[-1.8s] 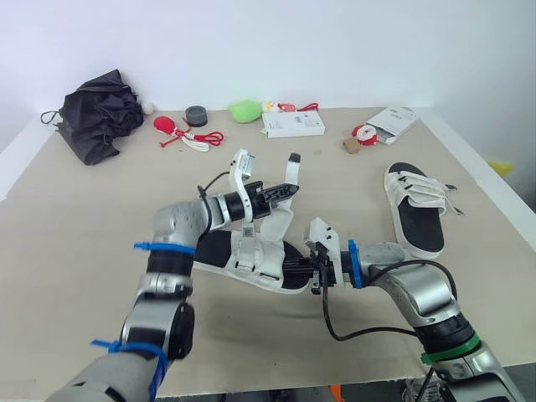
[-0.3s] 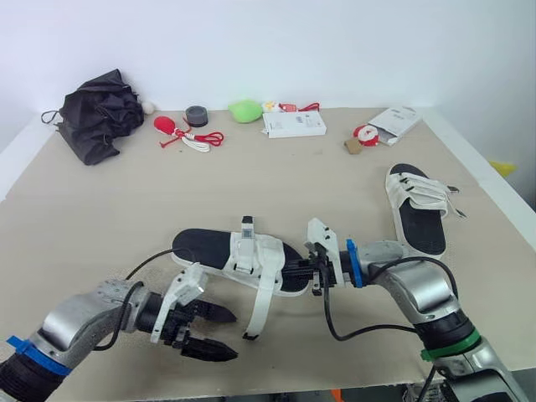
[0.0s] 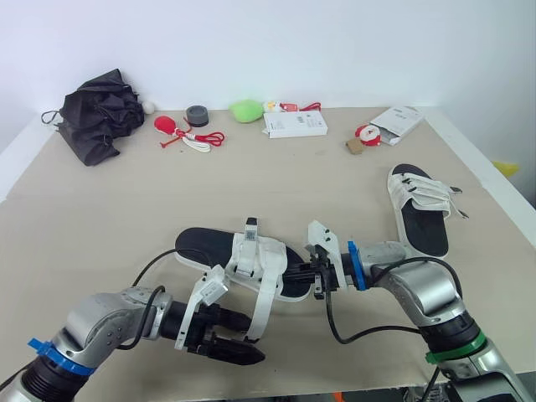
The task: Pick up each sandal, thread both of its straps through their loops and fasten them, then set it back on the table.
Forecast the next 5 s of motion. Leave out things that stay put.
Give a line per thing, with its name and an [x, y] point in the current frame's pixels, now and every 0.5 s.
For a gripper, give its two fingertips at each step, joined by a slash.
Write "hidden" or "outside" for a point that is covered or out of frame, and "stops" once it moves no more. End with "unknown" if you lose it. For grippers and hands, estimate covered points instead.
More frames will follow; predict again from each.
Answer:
white and black sandal: [245, 262] [243, 262] [239, 261] [236, 260] [236, 259] [236, 259] [235, 259] [234, 259] stops
left gripper: [255, 325]/[265, 358] [248, 343]/[250, 351] [271, 261]/[270, 265] [272, 260]/[270, 263] [272, 262]/[271, 265] [274, 258]/[273, 261] [276, 255]/[276, 257] [276, 253]/[275, 255] [274, 264]/[272, 267] [273, 266]/[271, 268] [270, 273]/[268, 276]
right gripper: [274, 272]/[275, 278] [271, 272]/[272, 278] [266, 270]/[267, 276] [264, 268]/[265, 274] [264, 268]/[264, 274] [263, 267]/[264, 273] [263, 267]/[264, 273] stops

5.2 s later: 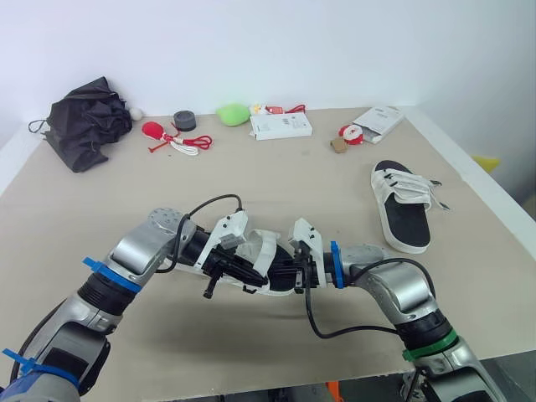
left gripper: [267, 280]/[265, 283] [248, 267]/[243, 286] [233, 260]/[227, 291] [240, 276]/[242, 304] [246, 286]/[255, 312] [246, 311]/[245, 316] [251, 301]/[250, 306] [278, 242]/[277, 245] [271, 240]/[271, 243] [268, 230]/[267, 232] [250, 198]/[250, 201]

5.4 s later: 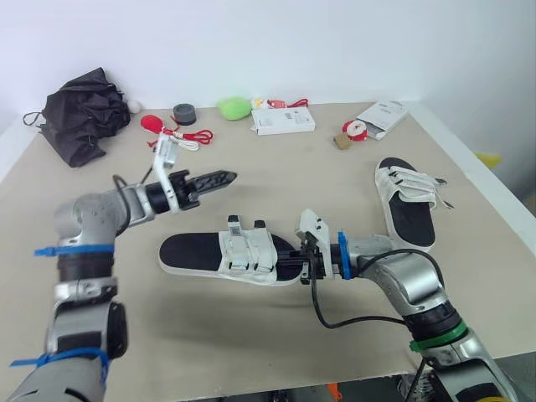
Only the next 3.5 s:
white and black sandal: [232, 256] [234, 252] [230, 250] [235, 253] [199, 225] [154, 189] stops
left gripper: [235, 173]/[237, 176] [195, 233]/[201, 256] [209, 257]/[219, 286] [239, 263]/[242, 272] [211, 227]/[214, 230] [168, 180]/[172, 182] [151, 185]/[175, 188] [138, 199]/[184, 203]
right gripper: [265, 257]/[265, 263] [303, 251]/[303, 255] [294, 258]/[294, 261] [292, 255]/[292, 259] [286, 239]/[286, 242] [280, 219]/[280, 223] [278, 221]/[278, 224] [285, 229]/[285, 232]

